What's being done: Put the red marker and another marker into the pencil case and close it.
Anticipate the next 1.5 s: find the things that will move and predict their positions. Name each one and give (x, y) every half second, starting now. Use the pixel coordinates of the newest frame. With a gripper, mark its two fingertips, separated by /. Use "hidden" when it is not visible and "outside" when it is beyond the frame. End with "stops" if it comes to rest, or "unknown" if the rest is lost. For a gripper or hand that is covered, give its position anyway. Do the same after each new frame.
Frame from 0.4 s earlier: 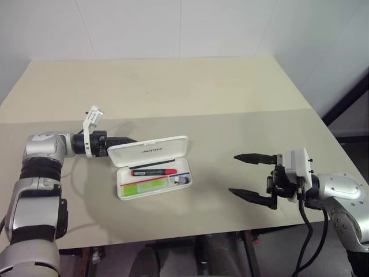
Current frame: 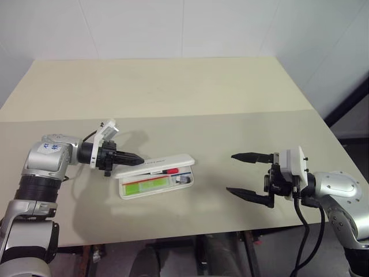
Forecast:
left gripper: (143, 160)/(145, 161) (148, 170)/(150, 174) (150, 171)/(153, 174) (146, 156)/(150, 170)

